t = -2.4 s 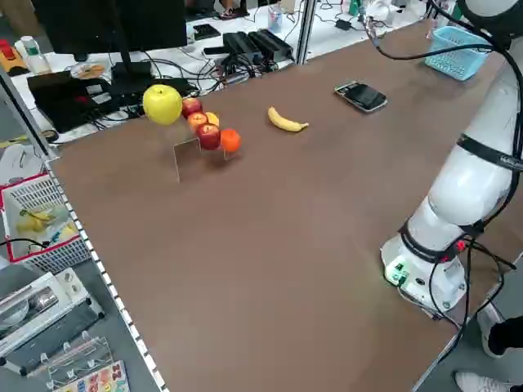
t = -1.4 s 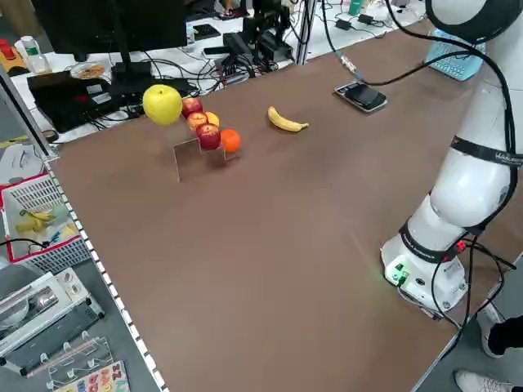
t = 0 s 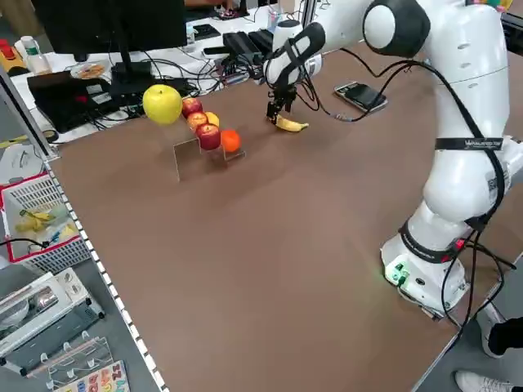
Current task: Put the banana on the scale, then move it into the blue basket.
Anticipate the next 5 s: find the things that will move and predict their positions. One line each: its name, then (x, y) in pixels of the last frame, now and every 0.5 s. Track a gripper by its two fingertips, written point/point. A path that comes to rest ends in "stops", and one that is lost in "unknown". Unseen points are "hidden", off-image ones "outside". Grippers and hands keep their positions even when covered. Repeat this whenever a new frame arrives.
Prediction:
yellow banana: (286, 122) (287, 115) (288, 108) (319, 83) (350, 73) (365, 77) (365, 83) (365, 89) stops
black robot gripper: (273, 124)/(288, 113) (276, 118)/(286, 108) (278, 112)/(285, 104) (316, 89)/(320, 81) (350, 80)/(353, 71) (366, 84)/(369, 75) (367, 89)/(370, 80) (368, 94)/(372, 85) (348, 70)/(352, 61) (324, 38)/(327, 30) (350, 63)/(357, 56)

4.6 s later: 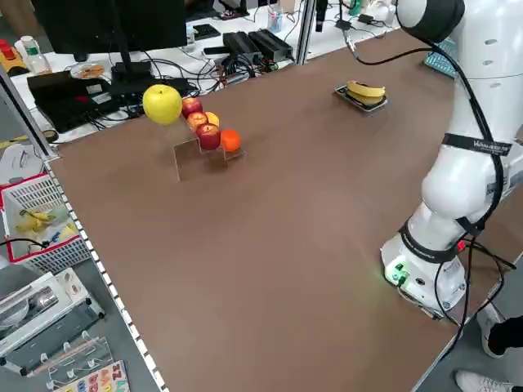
yellow banana: (365, 90) (365, 90) (365, 90) (365, 89) (365, 89) (401, 44) (433, 11) (453, 23) (463, 41) (459, 62) (459, 62)
black robot gripper: (319, 32)/(322, 24) (358, 71)/(366, 65) (363, 89)/(371, 82) (361, 93)/(368, 85) (359, 95)/(364, 87) (396, 50)/(402, 42) (429, 17)/(435, 9) (446, 28)/(452, 20) (456, 35)/(463, 27) (454, 37)/(464, 27) outside

